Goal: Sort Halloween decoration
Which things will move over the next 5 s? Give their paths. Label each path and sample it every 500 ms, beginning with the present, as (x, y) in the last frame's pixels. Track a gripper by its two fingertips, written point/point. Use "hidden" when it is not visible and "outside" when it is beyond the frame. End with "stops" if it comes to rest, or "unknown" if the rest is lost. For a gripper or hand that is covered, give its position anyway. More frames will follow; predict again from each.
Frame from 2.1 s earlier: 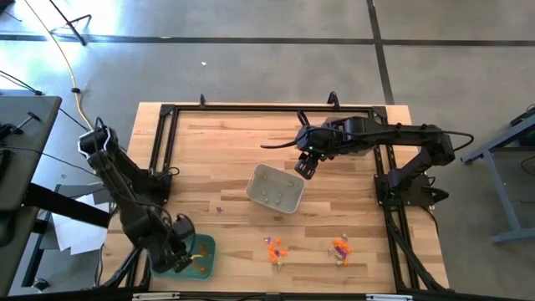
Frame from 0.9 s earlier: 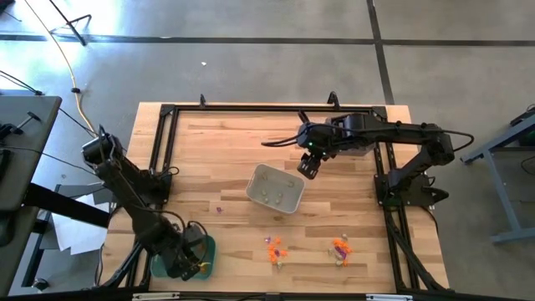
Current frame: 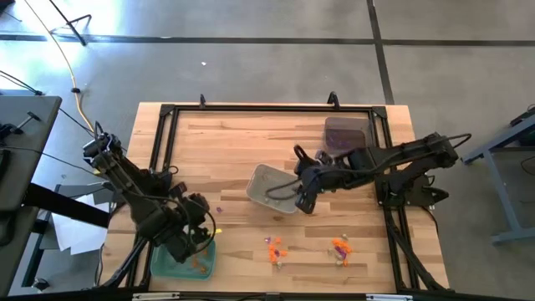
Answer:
robot's left gripper: (206, 203)/(208, 207) (213, 203)/(215, 207) (219, 209)/(222, 212) (213, 203)/(216, 205) (215, 204)/(221, 208) (214, 204)/(220, 209) (212, 208)/(219, 213) (216, 208)/(223, 212) (217, 205)/(221, 208) stops
robot's right gripper: (294, 191)/(299, 180) (313, 190)/(319, 179) (317, 174)/(322, 164) stops

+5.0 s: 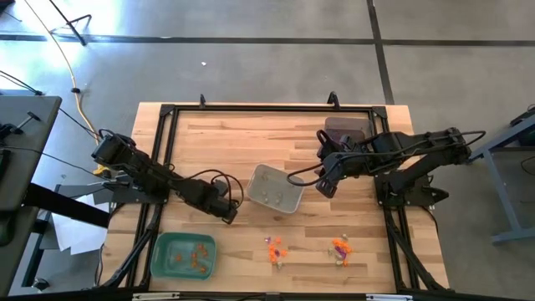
small purple spider decoration: hidden hidden hidden (251, 118) (260, 98) (267, 92) (272, 90) stops
robot's left gripper: (220, 208)/(220, 208) (225, 197)/(225, 197) (243, 150)/(243, 150) (246, 107)/(246, 107) (260, 90)/(260, 90) (270, 83)/(270, 83) (272, 84)/(272, 84) (274, 90)/(274, 90) stops
robot's right gripper: (316, 172)/(322, 162) (315, 172)/(321, 162) (294, 156)/(301, 146) (277, 127)/(283, 115) (274, 106)/(280, 95) (271, 97)/(278, 88) (266, 97)/(272, 88) (264, 97)/(270, 88) (265, 95)/(270, 86) (266, 94)/(267, 92) (266, 94)/(266, 94)

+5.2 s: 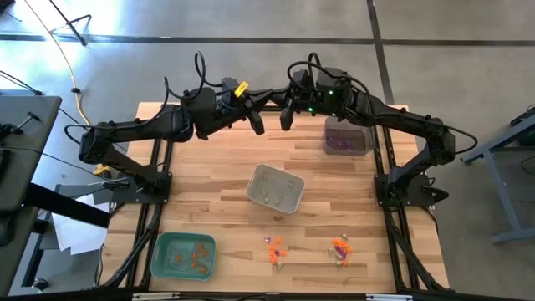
small purple spider decoration: (273, 92) (274, 90) (276, 85) (299, 89) (324, 108) (337, 131) (336, 142) stops
robot's left gripper: (274, 93)/(274, 93) (270, 90)/(271, 91) (270, 92)/(273, 95) (263, 93)/(267, 98) (254, 94)/(259, 99) (254, 96)/(258, 101) (254, 96)/(258, 101) (254, 96)/(258, 101) (251, 93)/(255, 98) (232, 96)/(237, 99) (218, 100)/(223, 103)
robot's right gripper: (267, 93)/(267, 93) (267, 92)/(267, 92) (269, 89)/(269, 89) (298, 88)/(298, 88) (338, 108)/(338, 108) (348, 130)/(348, 130) (347, 142)/(347, 142) (347, 143)/(347, 143) (348, 143)/(353, 141) (353, 133)/(358, 131) (351, 189)/(357, 186)

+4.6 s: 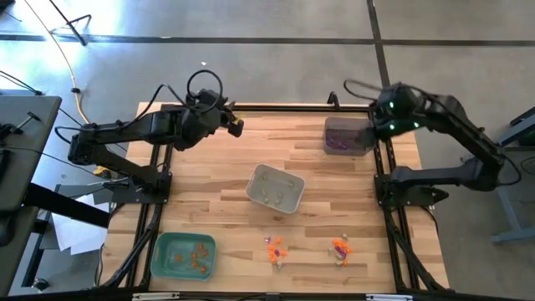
robot's left gripper: (229, 98)/(234, 101) (215, 105)/(220, 109) (199, 136)/(203, 140) (218, 144)/(220, 148) (222, 145)/(225, 149) (226, 148)/(228, 152) stops
robot's right gripper: (355, 142)/(359, 140) (352, 203)/(358, 199) (346, 241)/(352, 238) (347, 240)/(353, 236) (342, 242)/(347, 238) (344, 238)/(346, 237) (345, 238)/(345, 237) (340, 234)/(341, 233) (327, 224)/(328, 224) (306, 195)/(306, 195) (291, 170)/(292, 170)

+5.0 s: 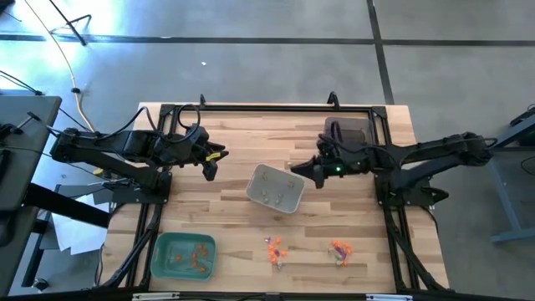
robot's right gripper: (291, 170)/(292, 170) (277, 169)/(277, 168) (277, 173)/(277, 172) (278, 180)/(278, 179) (277, 187)/(277, 186) (275, 189)/(276, 186) (278, 184)/(281, 178) (299, 174)/(303, 167) (312, 179)/(318, 173) (315, 213)/(318, 210) (344, 239)/(349, 237)

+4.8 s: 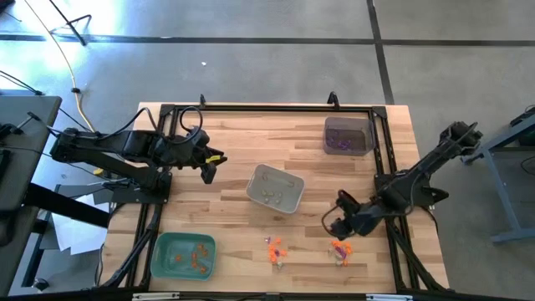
robot's left gripper: (224, 154)/(227, 158) (226, 147)/(229, 151) (229, 142)/(232, 146) (229, 142)/(232, 146) (229, 143)/(232, 146) (229, 143)/(232, 147) (228, 144)/(231, 147) (231, 146)/(234, 149) (237, 152)/(240, 155) stops
robot's right gripper: (332, 233)/(336, 230) (350, 246)/(354, 243) (346, 248)/(350, 243) (344, 246)/(348, 242) (346, 243)/(347, 241) (345, 238)/(345, 237) (345, 237)/(345, 237) (349, 238)/(349, 238) (348, 235)/(348, 235) (346, 237)/(349, 234) (342, 234)/(345, 231)

